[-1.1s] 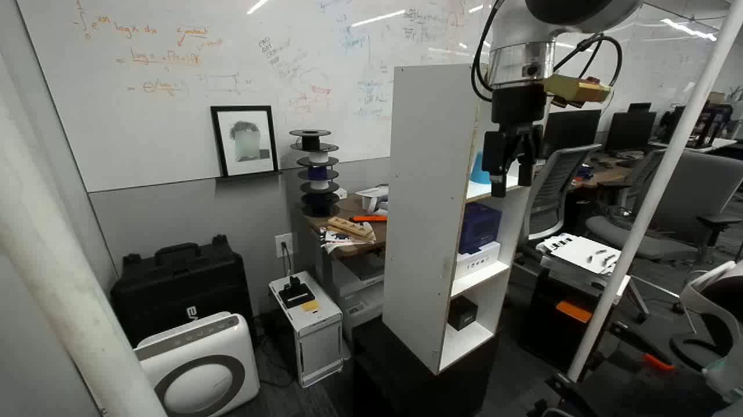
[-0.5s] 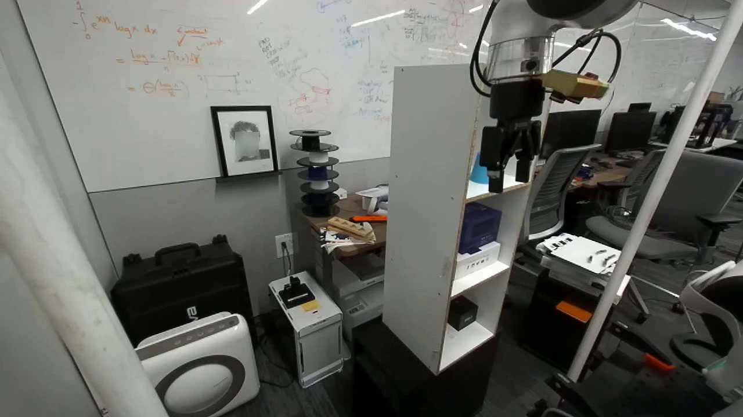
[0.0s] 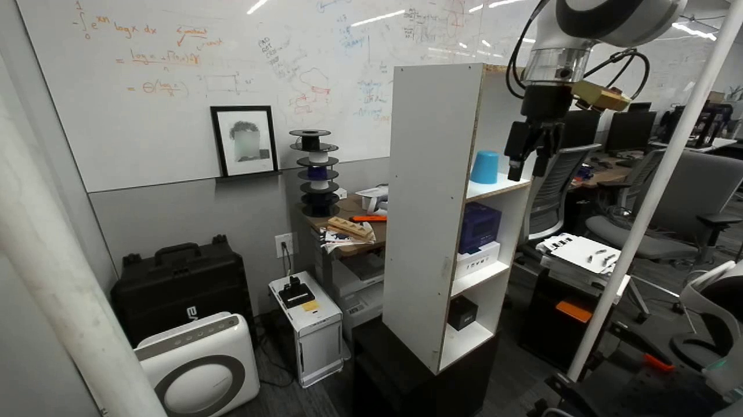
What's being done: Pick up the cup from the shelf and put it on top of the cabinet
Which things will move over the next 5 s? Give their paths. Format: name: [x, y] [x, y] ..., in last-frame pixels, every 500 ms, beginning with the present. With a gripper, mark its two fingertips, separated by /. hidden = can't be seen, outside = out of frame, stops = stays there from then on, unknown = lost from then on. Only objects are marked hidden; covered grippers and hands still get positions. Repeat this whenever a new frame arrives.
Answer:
blue plastic cup: [484, 167] [484, 167] [484, 167] [483, 167] [483, 167] [482, 165] [504, 148] [526, 132] [534, 106] [523, 66] [513, 37]
gripper: [537, 177]/[515, 182] [541, 152]/[518, 155] [511, 151]/[487, 156] [497, 168]/[473, 173] [502, 161]/[477, 165] [488, 164]/[468, 165] [492, 165]/[473, 166] [508, 150]/[488, 147] [573, 97]/[551, 92] [557, 35]/[535, 26] [519, 46]/[497, 38]

